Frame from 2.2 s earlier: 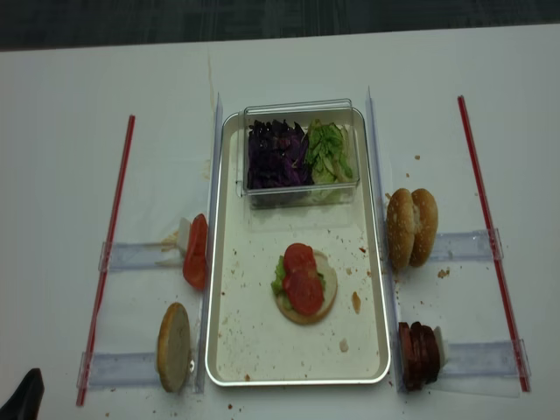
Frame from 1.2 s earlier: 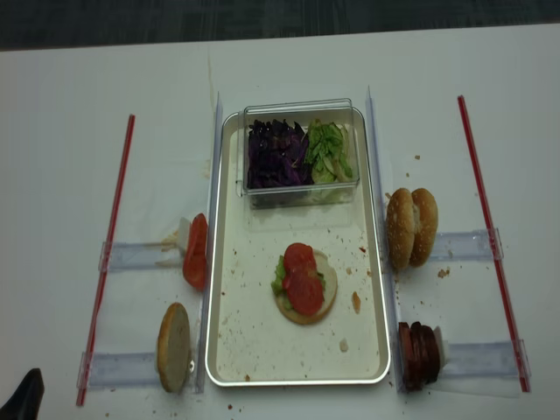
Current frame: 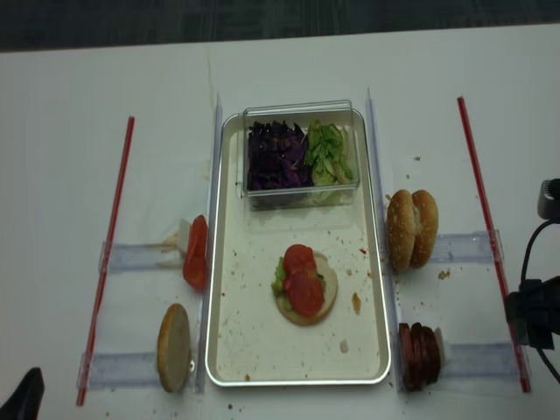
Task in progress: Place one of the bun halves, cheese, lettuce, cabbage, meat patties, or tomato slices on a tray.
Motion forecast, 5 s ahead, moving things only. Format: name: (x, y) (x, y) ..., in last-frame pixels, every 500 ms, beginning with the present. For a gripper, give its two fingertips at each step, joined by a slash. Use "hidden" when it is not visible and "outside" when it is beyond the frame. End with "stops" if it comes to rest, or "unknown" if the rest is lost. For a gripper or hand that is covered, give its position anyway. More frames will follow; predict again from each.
right gripper: (520, 345)/(551, 345) (483, 351)/(516, 351) (445, 358)/(480, 356) (409, 358)/(444, 356) (373, 354)/(408, 352) (368, 366)/(403, 363) (367, 365)/(403, 362) (374, 371)/(408, 367) (388, 366)/(410, 363) (396, 362)/(410, 360) (401, 356)/(409, 355)

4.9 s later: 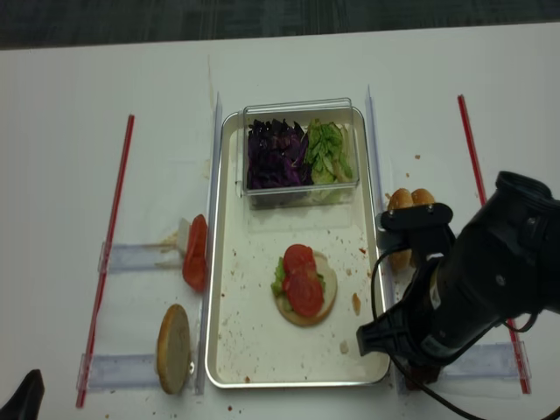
round meat slice: hidden hidden (402, 319) (416, 300) (439, 276) (440, 259) (385, 246) (330, 240) (314, 251) (300, 260) (297, 259)
right gripper: (401, 358)/(409, 357) (400, 345)/(408, 344) (398, 322)/(406, 321) (412, 303)/(420, 303) (434, 280)/(442, 279) (434, 260)/(442, 260) (382, 249)/(389, 252) (330, 246)/(336, 251) (315, 255)/(321, 260) (301, 262)/(307, 267) (297, 261)/(302, 266)

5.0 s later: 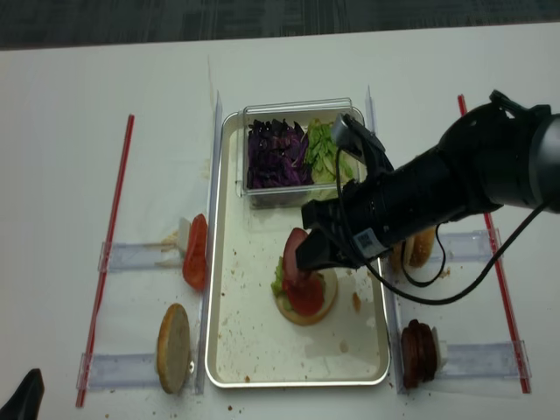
round meat slice: (297, 257) (298, 277) (297, 284) stops
right gripper: (297, 260)/(302, 265) (297, 277)/(304, 282) (289, 279)/(319, 286) (286, 273)/(324, 280) (294, 257)/(331, 262) (349, 274)/(382, 277) (371, 277)/(401, 280) (429, 256)/(461, 251) (486, 254)/(519, 248) (510, 294)/(543, 290) (534, 342)/(558, 341)

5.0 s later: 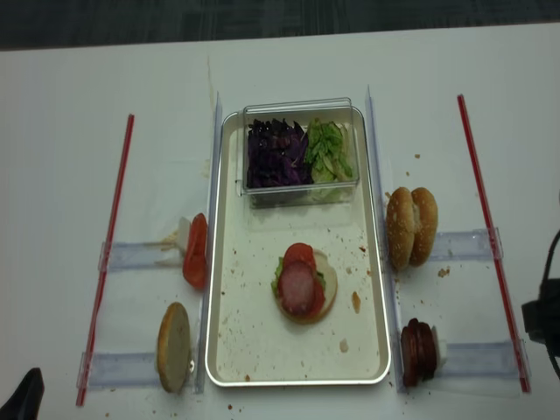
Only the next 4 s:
right gripper: (532, 339)/(558, 338) (551, 371)/(558, 371) outside outside outside outside outside outside outside

